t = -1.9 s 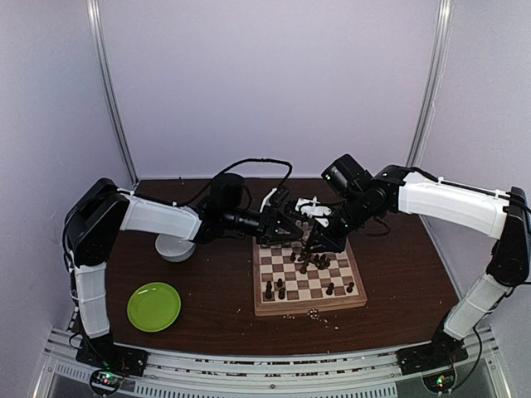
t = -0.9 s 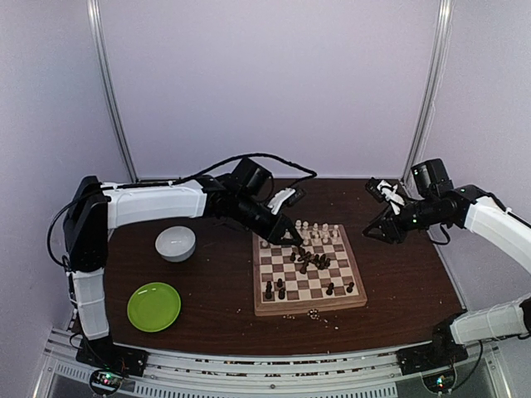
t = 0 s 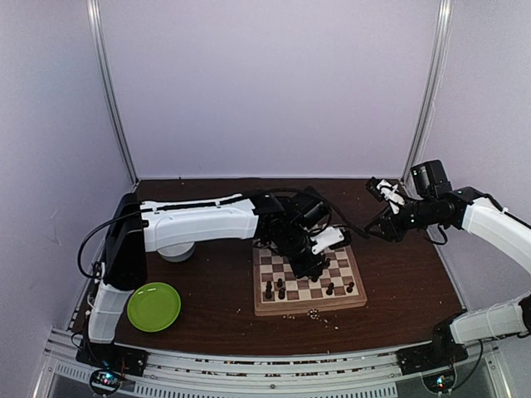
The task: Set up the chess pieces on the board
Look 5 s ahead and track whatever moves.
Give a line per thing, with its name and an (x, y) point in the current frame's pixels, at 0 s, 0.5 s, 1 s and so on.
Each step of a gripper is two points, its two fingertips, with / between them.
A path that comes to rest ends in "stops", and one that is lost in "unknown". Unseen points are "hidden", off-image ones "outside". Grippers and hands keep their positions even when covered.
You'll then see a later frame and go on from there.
tall dark chess piece: (314, 276) (315, 284) (315, 288) stops
robot's left gripper: (318, 272)/(319, 275) (319, 280)/(320, 283) (320, 286)/(321, 289) (320, 287)/(321, 290) (318, 283)/(321, 293) (314, 242)/(321, 259) (291, 225)/(301, 233) (291, 248)/(301, 256) (291, 250)/(298, 257) (292, 255)/(295, 257) (289, 254)/(291, 256)
robot's right gripper: (365, 230)/(372, 222) (364, 233)/(371, 225) (364, 233)/(371, 226) (364, 235)/(370, 227) (364, 237)/(370, 229) (363, 238)/(369, 230) (362, 240)/(368, 233) (360, 243)/(366, 236) stops

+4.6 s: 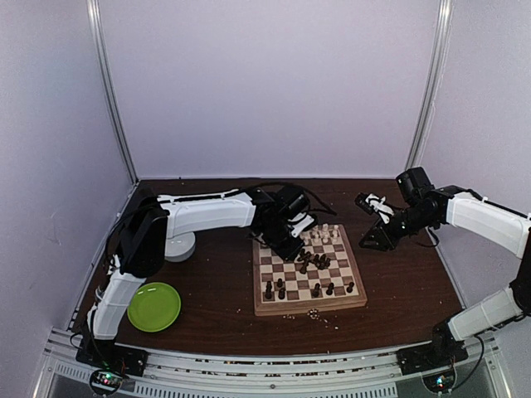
dark pawn: (293, 256) (289, 256) (296, 275) (293, 282) (292, 282) (293, 282) (293, 283) (293, 285) stops
robot's left gripper: (292, 255)/(294, 257) (289, 256)/(291, 257) (297, 273)/(298, 275) (294, 280)/(295, 282) (293, 280)/(294, 282) (292, 281)/(293, 283) (294, 281)/(295, 283) (293, 282)/(295, 286) (292, 280)/(295, 287) (300, 264)/(303, 273) (242, 170)/(253, 178)
robot's right gripper: (360, 244)/(365, 238) (360, 244)/(365, 237) (360, 244)/(365, 238) (360, 244)/(365, 238) (360, 245)/(365, 239) (359, 246)/(364, 240) (359, 246)/(364, 240) (359, 246)/(363, 241) (359, 247)/(363, 241) (359, 247)/(364, 242) (331, 245)/(333, 236)

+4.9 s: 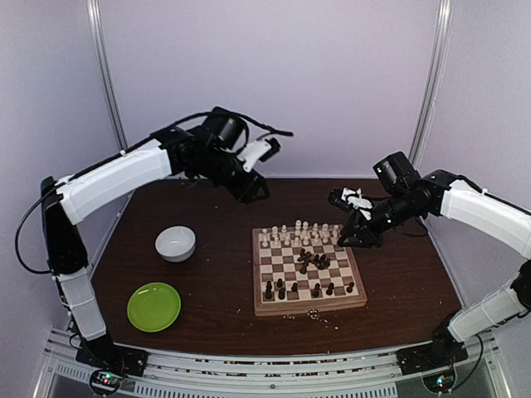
robot's left gripper: (258, 187)/(268, 196) (177, 166)/(192, 171) (182, 160)/(197, 163) (183, 160)/(198, 163) (185, 160)/(199, 164) (185, 161)/(200, 164) (187, 163)/(202, 166) (188, 164)/(203, 168) (189, 165)/(203, 168) (190, 167)/(204, 170) (192, 169)/(206, 172)
robot's right gripper: (339, 244)/(341, 235) (308, 294)/(307, 282) (300, 291)/(300, 281) (294, 286)/(294, 282) (293, 284)/(293, 281) (296, 282)/(297, 273) (313, 233)/(316, 227) (301, 250)/(303, 245) (301, 251)/(304, 247) (303, 252)/(304, 250) (306, 246)/(307, 244)

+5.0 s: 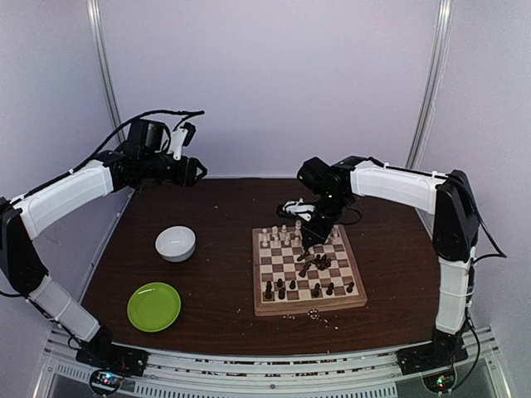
dark pawn: (306, 247) (308, 254) (305, 267) (304, 275) (302, 283) stops
dark bishop: (303, 256) (294, 250) (298, 248) hidden hidden hidden hidden (300, 248) stops
robot's right gripper: (306, 246)/(307, 244) (309, 254)/(310, 252) (304, 271)/(305, 269) (304, 281)/(304, 278) (302, 282)/(302, 280) (302, 283)/(303, 279) (299, 268)/(300, 262) (302, 250)/(307, 245) (299, 252)/(304, 246) (302, 253)/(304, 250) (309, 253)/(311, 250)

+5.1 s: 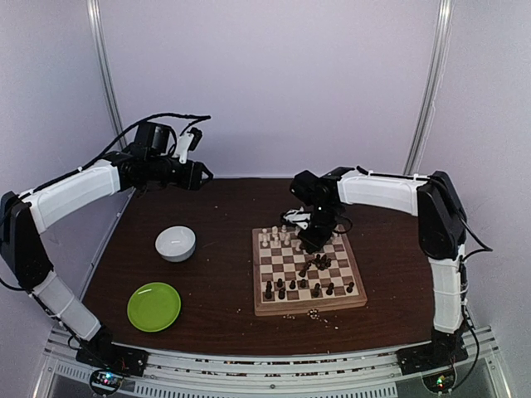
dark bishop: (303, 246) (304, 244) (308, 240) (308, 241) (307, 242) (307, 243) (310, 237) (313, 230) (312, 197) (309, 194) (308, 196)
robot's left gripper: (199, 174)/(212, 177) (218, 186)/(229, 189) (247, 197)/(255, 202) (296, 239)/(300, 236) (304, 234)/(305, 229) (304, 240)/(305, 237) (304, 240)/(305, 238) (305, 230)/(305, 229) (302, 198)/(302, 196) stops
robot's right gripper: (309, 252)/(311, 249) (311, 249)/(313, 246) (312, 243)/(313, 241) (313, 245)/(313, 243) (312, 247)/(313, 245) (312, 246)/(313, 244) (312, 246)/(313, 243) (321, 228)/(324, 222) (321, 199)/(326, 198) (313, 192)/(315, 195) (310, 192)/(312, 195)

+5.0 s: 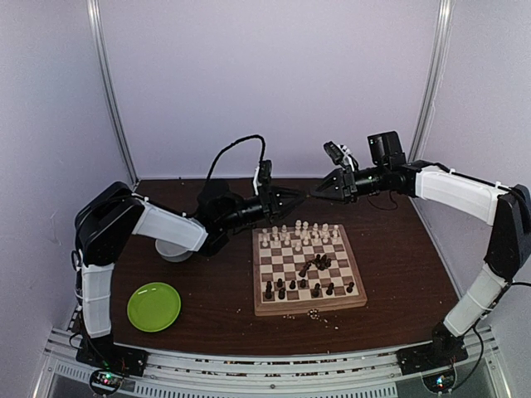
dark bishop: (308, 196) (309, 196) (310, 210) (311, 242) (300, 287) (294, 291) stops
robot's left gripper: (304, 196)/(304, 194) (304, 195)/(304, 193) (289, 208)/(295, 199) (207, 138)/(234, 142) (187, 165)/(214, 169) (182, 166)/(207, 165) (183, 165)/(208, 164) (184, 165)/(208, 164) (185, 165)/(209, 164) (186, 165)/(209, 164) (189, 168)/(211, 166)
robot's right gripper: (310, 192)/(312, 195) (309, 194)/(310, 196) (315, 199)/(316, 199) (314, 239)/(315, 236) (303, 287)/(303, 283) (295, 292)/(294, 288) (294, 293)/(294, 289) (295, 293)/(295, 289) (295, 295)/(295, 283) (301, 233)/(305, 224) (301, 243)/(302, 242)

